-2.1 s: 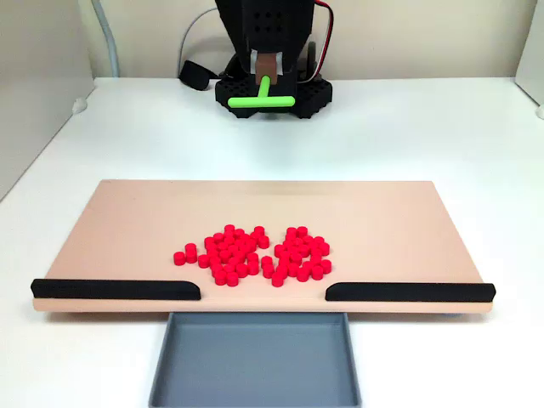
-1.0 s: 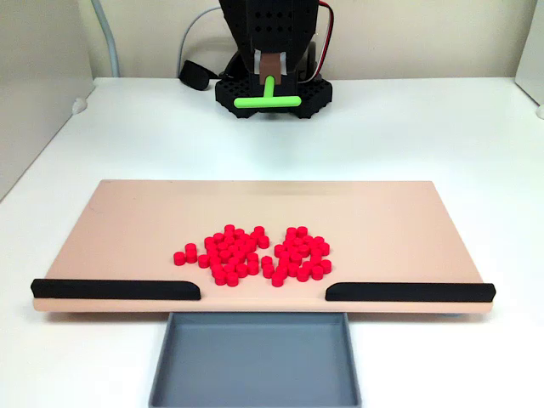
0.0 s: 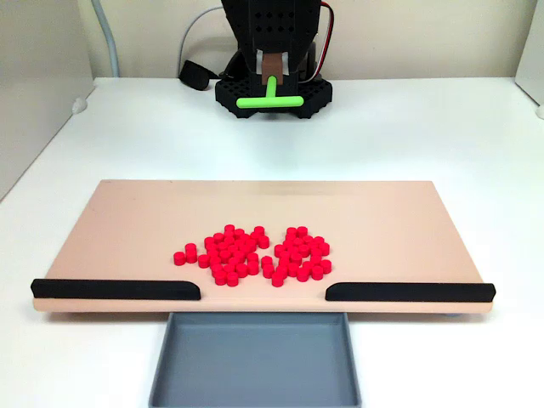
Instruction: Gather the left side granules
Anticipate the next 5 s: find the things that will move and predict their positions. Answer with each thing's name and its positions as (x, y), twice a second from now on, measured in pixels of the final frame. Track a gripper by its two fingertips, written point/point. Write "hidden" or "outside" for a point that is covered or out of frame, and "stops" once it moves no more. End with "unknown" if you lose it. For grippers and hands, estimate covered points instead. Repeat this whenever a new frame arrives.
green T-shaped pusher with brown grip: (271, 85) (271, 88) (271, 92) (282, 94) (310, 103) (337, 125) (362, 153) (392, 183) (402, 211) (398, 239) (398, 247)
gripper: (285, 70)/(273, 69) (285, 72)/(273, 71) (287, 74)/(276, 74) (309, 78)/(298, 76) (353, 85)/(342, 81) (372, 120)/(367, 114) (399, 151)/(397, 144) (436, 189)/(433, 181) (445, 229)/(441, 218) (441, 245)/(437, 234) (441, 256)/(437, 245)

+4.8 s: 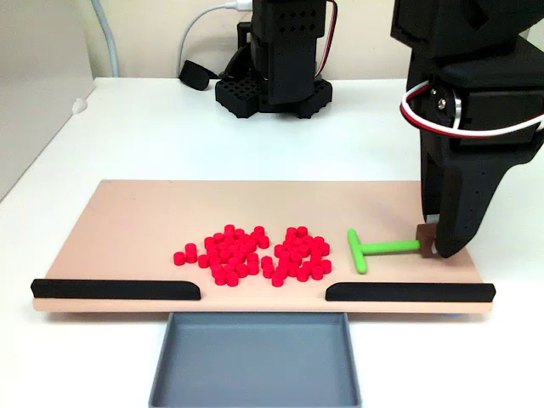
green T-shaped pusher with brown grip: (400, 247) (396, 248) (385, 251) (366, 255) (348, 258) (343, 259) (366, 253) (397, 219) (400, 162) (342, 128) (283, 94)
gripper: (442, 252)/(438, 241) (430, 263)/(427, 251) (407, 272)/(405, 260) (388, 275)/(387, 263) (368, 279)/(367, 267) (362, 280)/(361, 268) (377, 275)/(375, 263) (441, 244)/(437, 233) (455, 118)/(444, 111) (325, 49)/(312, 47) (276, 72)/(260, 70)

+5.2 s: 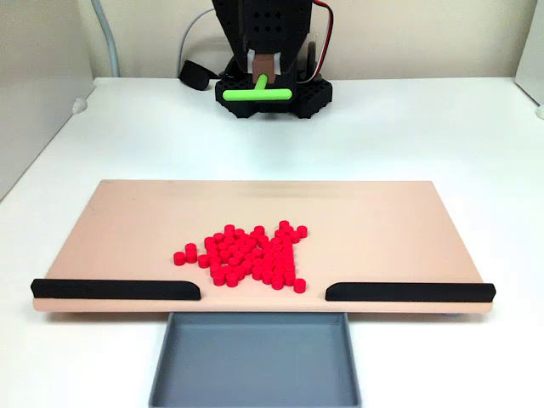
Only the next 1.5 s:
green T-shaped pusher with brown grip: (260, 81) (280, 94) (264, 105) (263, 105)
gripper: (276, 71)/(260, 70) (290, 80)/(275, 80) (275, 91)/(259, 91) (275, 91)/(259, 91)

